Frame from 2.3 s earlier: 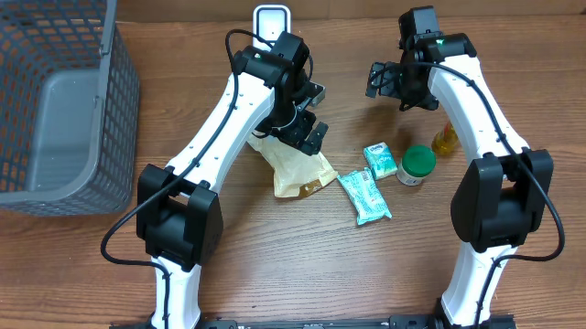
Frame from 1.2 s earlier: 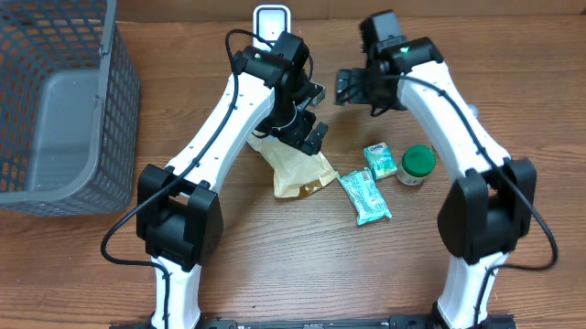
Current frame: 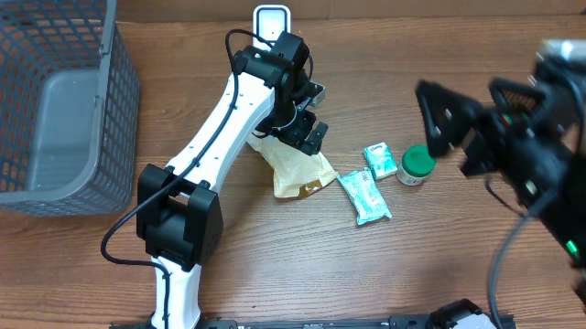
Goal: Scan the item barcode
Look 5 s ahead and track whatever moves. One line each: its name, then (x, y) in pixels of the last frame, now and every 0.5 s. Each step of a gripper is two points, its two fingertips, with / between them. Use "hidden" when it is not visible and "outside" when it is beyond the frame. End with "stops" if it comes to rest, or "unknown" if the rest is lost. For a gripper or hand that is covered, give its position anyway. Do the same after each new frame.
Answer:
robot's right gripper: (424, 91)/(486, 87) (493, 217)/(554, 201) (504, 272)/(566, 264) (504, 268)/(568, 268) (471, 259)/(526, 260) (463, 214)/(513, 204) (440, 195)/(497, 171) (404, 186)/(452, 171) (400, 190)/(445, 180) stops

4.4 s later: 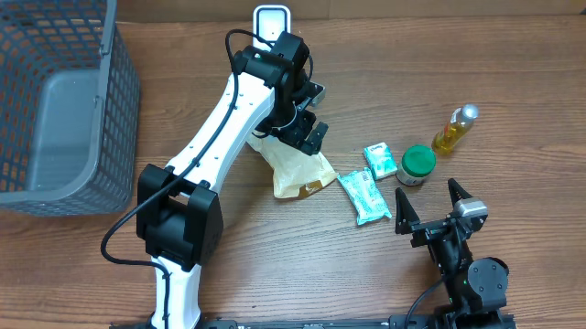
robot's left gripper: (280, 134)/(318, 151) (280, 134)/(318, 151) (280, 134)/(318, 151) (280, 134)/(318, 151) (280, 134)/(318, 151) (278, 118)/(318, 138) (234, 117)/(284, 147) (200, 145)/(247, 161) (195, 158)/(240, 169) (173, 183)/(217, 185) (169, 200)/(213, 200)

